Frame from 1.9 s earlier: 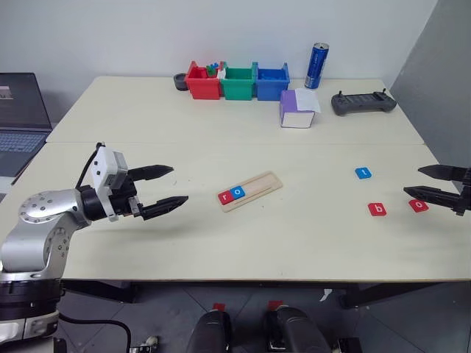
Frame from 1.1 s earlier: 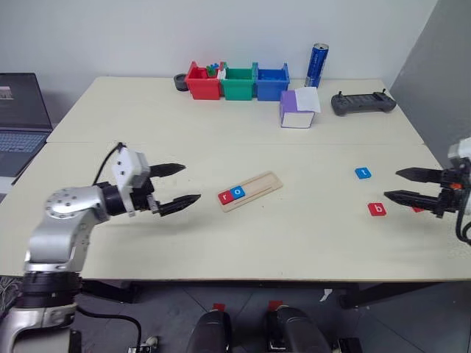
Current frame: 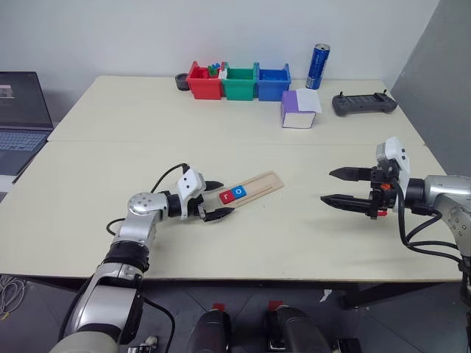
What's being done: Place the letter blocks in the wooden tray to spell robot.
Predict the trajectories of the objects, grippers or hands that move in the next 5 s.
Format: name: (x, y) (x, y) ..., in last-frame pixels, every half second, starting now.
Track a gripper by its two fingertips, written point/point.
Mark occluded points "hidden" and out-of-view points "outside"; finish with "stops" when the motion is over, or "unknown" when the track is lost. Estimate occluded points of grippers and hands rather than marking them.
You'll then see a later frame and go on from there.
wooden tray: (252, 191) (252, 191) (252, 191) (254, 192) (272, 213) (292, 224) stops
red letter r block: (227, 196) (227, 196) (227, 196) (230, 196) (245, 211) (263, 219) stops
blue letter o block: (239, 192) (239, 192) (239, 192) (242, 193) (260, 210) (279, 220) stops
left gripper: (224, 185)/(235, 209) (227, 187)/(238, 211) (232, 183)/(242, 207) (234, 186)/(242, 207) (252, 201)/(255, 226) (272, 210)/(273, 235) (274, 209)/(276, 235) (276, 209)/(277, 235) (271, 205)/(272, 235) (251, 187)/(254, 218) (207, 174)/(211, 206)
right gripper: (329, 174)/(320, 198) (330, 173)/(320, 197) (330, 174)/(320, 199) (330, 175)/(321, 199) (341, 197)/(332, 222) (354, 215)/(343, 241) (353, 211)/(341, 235) (351, 212)/(340, 237) (352, 210)/(341, 234) (366, 201)/(354, 225) (419, 186)/(404, 208)

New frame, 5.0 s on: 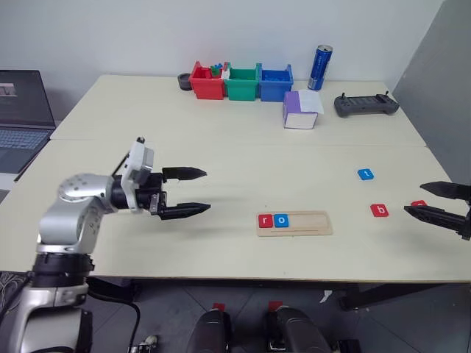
left gripper: (207, 174)/(211, 206) (221, 184)/(225, 218) (221, 190)/(226, 224) (222, 196)/(226, 229) (222, 201)/(227, 233) (221, 202)/(225, 234) stops
right gripper: (419, 186)/(404, 208) (408, 188)/(392, 208) (402, 187)/(387, 208) (397, 187)/(383, 207) (394, 187)/(380, 207) (391, 183)/(374, 203) (368, 176)/(358, 180) (385, 184)/(377, 185) (413, 196)/(405, 197) (408, 201)/(400, 202) (384, 205)/(376, 205)

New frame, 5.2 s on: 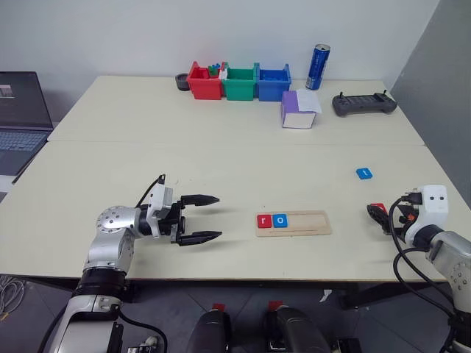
red letter b block: (378, 210) (379, 210) (374, 210) (365, 213) (354, 221) (355, 221) (357, 223) (351, 219) (326, 208) (299, 221) (294, 219)
left gripper: (219, 200)/(222, 232) (220, 200)/(223, 234) (220, 200)/(222, 234) (220, 201)/(220, 234) (222, 204)/(221, 238) (221, 205)/(221, 239) (220, 208)/(219, 243) (218, 210)/(218, 245) (217, 208)/(218, 244) (219, 212)/(219, 248) (219, 214)/(219, 250)
right gripper: (374, 206)/(367, 207) (378, 207)/(369, 209) (379, 207)/(368, 212) (372, 208)/(358, 216) (365, 213)/(348, 223) (370, 206)/(358, 229) (359, 207)/(359, 232) (350, 210)/(353, 229) (326, 201)/(329, 218) (299, 213)/(302, 229) (295, 211)/(297, 227)

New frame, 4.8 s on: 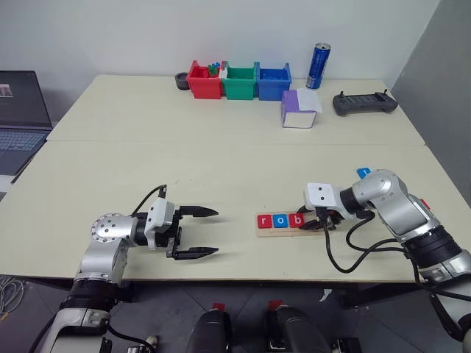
blue letter o block: (280, 221) (277, 221) stops
red letter b block: (296, 220) (291, 218) (293, 219) (291, 220) stops
red letter o block: (419, 206) (419, 206) (419, 206) (419, 206) (419, 206) hidden hidden (414, 202) (413, 201) (412, 199) (355, 199)
right gripper: (297, 212)/(299, 228) (291, 210)/(294, 226) (292, 211)/(295, 227) (291, 212)/(294, 227) (290, 205)/(295, 230) (314, 197)/(318, 223) (374, 195)/(372, 207) (423, 194)/(416, 196) (418, 196)/(410, 199) (414, 197)/(405, 201) (358, 196)/(347, 200)

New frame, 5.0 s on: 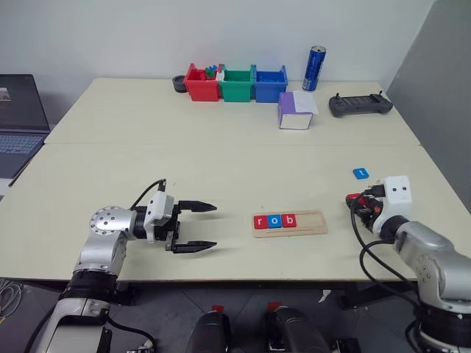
red letter o block: (355, 199) (354, 211) (352, 213) (353, 213) (350, 211) (345, 212) (331, 213) (315, 215) (307, 212) (304, 206) (308, 207)
right gripper: (358, 196)/(347, 200) (355, 200)/(344, 203) (362, 193)/(358, 216) (358, 197)/(366, 226) (347, 200)/(358, 228) (344, 204)/(350, 221) (332, 206)/(335, 221) (316, 208)/(318, 224) (308, 204)/(311, 220) (305, 198)/(308, 214) (308, 199)/(312, 215)

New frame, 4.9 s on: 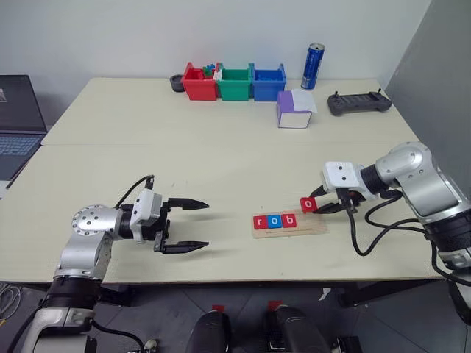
red letter o block: (308, 204) (305, 215) (303, 218) (304, 216) (305, 216) (305, 217) stops
left gripper: (209, 206)/(209, 243) (215, 209)/(215, 245) stops
right gripper: (309, 196)/(313, 213) (305, 207)/(309, 223) (304, 211)/(307, 226) (305, 209)/(308, 224) (305, 209)/(309, 224) (305, 210)/(309, 225) (305, 211)/(310, 228) (306, 208)/(312, 229) (310, 209)/(312, 218) (311, 215)/(311, 219) (321, 197)/(322, 200)

